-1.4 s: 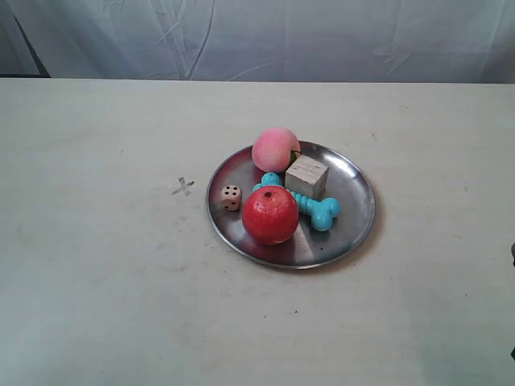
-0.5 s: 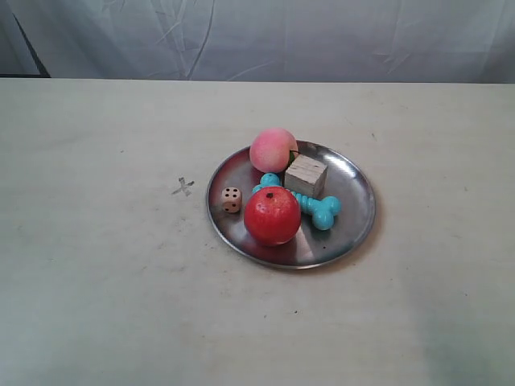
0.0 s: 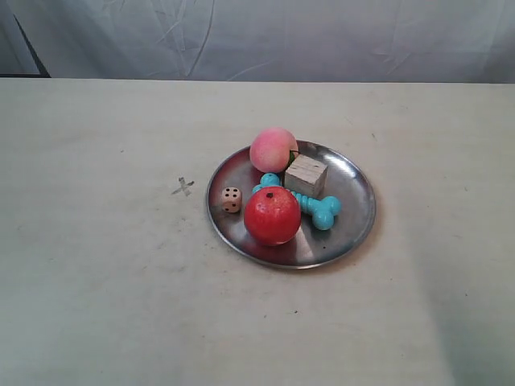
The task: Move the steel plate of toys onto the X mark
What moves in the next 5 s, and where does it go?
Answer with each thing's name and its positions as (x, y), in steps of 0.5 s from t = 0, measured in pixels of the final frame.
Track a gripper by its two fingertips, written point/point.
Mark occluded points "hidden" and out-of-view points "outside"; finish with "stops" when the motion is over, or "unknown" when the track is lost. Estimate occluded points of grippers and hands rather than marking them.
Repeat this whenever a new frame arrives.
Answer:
robot's left gripper: outside outside (98, 53)/(99, 53) (137, 62)/(137, 62) (136, 71)/(137, 71) (162, 146)/(163, 146) (173, 169)/(201, 165) (191, 161)/(220, 155) (197, 184)/(226, 178) (218, 191)/(247, 185) (219, 192)/(224, 191)
robot's right gripper: outside outside outside (420, 173)/(420, 173) (320, 251)/(320, 251) (401, 203)/(407, 203) (365, 204)/(410, 211) (371, 194)/(411, 210) (355, 200)/(391, 217) (348, 200)/(375, 217) (328, 201)/(346, 211)

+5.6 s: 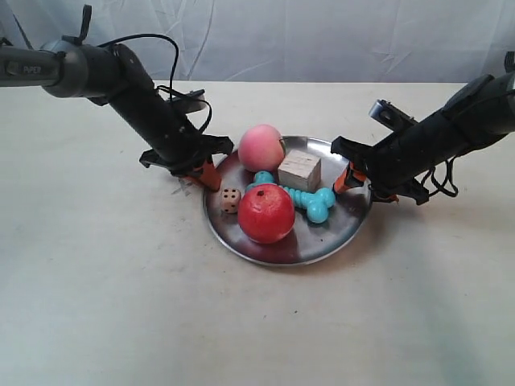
round steel plate: (287, 200) (281, 206) (267, 204) (253, 182) (216, 171) (193, 174) (191, 177) (192, 178) (179, 185) stops
red apple: (266, 213) (258, 218) (241, 215) (228, 194) (189, 191) (163, 201) (160, 206) (161, 207) (157, 195) (162, 204) (150, 207)
pink peach: (262, 147) (256, 152) (251, 150) (237, 125) (203, 115) (181, 119) (178, 123) (180, 125) (168, 131) (167, 133) (165, 136)
wooden cube: (299, 171) (293, 176) (281, 176) (269, 153) (232, 145) (208, 149) (206, 152) (207, 154) (201, 155) stops
turquoise toy bone: (291, 196) (285, 201) (273, 199) (258, 178) (220, 170) (197, 173) (195, 176) (195, 178) (187, 187) stops
small wooden die: (230, 200) (223, 206) (209, 199) (196, 176) (160, 176) (138, 185) (137, 189) (137, 191) (115, 184) (121, 181) (121, 181)
robot's left gripper: (219, 193)/(223, 193) (210, 194)/(214, 194) (199, 185)/(204, 186) (180, 159)/(186, 160) (153, 152)/(160, 154) (121, 158)/(128, 161) (121, 159)/(128, 161) (120, 160)/(126, 162) (115, 158)/(138, 162) (97, 143)/(121, 149) (69, 19)/(69, 19)
robot's right gripper: (327, 202)/(345, 211) (323, 206)/(339, 216) (311, 205)/(323, 214) (298, 183)/(311, 193) (269, 171)/(283, 180) (236, 179)/(251, 187) (239, 183)/(256, 191) (240, 185)/(261, 194) (242, 186)/(261, 193) (264, 164)/(285, 168) (348, 60)/(348, 60)

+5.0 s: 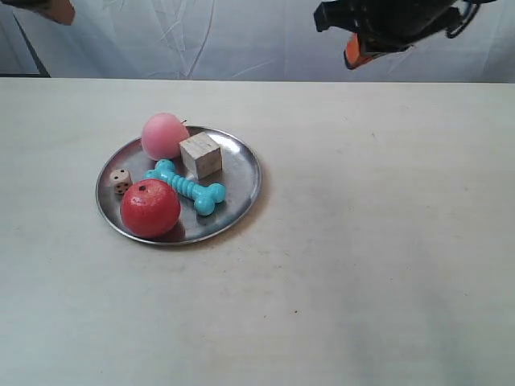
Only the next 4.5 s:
robot's left gripper: (69, 19)/(69, 19) outside outside outside outside outside outside outside outside outside
robot's right gripper: (348, 60)/(348, 60) (426, 155)/(427, 155) (464, 152)/(464, 152) outside (511, 269)/(511, 269) stops

